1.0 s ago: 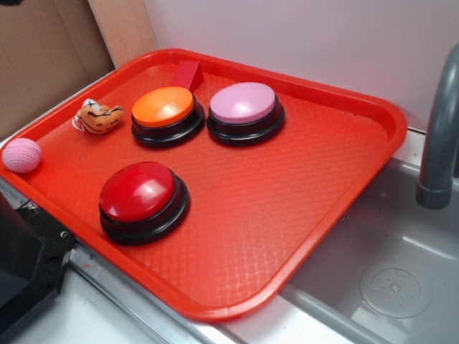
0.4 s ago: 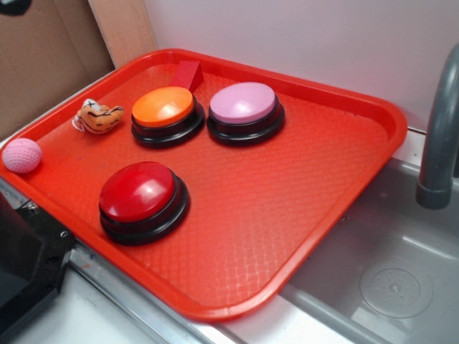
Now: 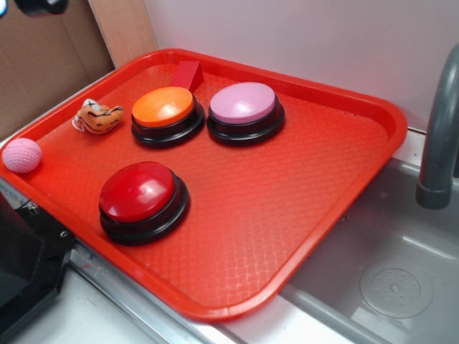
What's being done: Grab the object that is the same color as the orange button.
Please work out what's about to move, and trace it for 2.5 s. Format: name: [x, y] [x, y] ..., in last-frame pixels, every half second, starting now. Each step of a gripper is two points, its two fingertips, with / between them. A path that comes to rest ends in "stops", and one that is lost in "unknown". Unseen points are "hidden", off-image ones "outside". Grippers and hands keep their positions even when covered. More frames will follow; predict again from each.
orange plush tiger toy: [98, 118] [98, 118] [98, 118] [98, 118] [97, 120] [101, 90]
robot's right gripper: [7, 26]/[55, 23] [40, 55]/[92, 42] [56, 99]/[101, 75] [76, 132]/[117, 108] [88, 137]/[118, 119] [98, 91]/[127, 79]

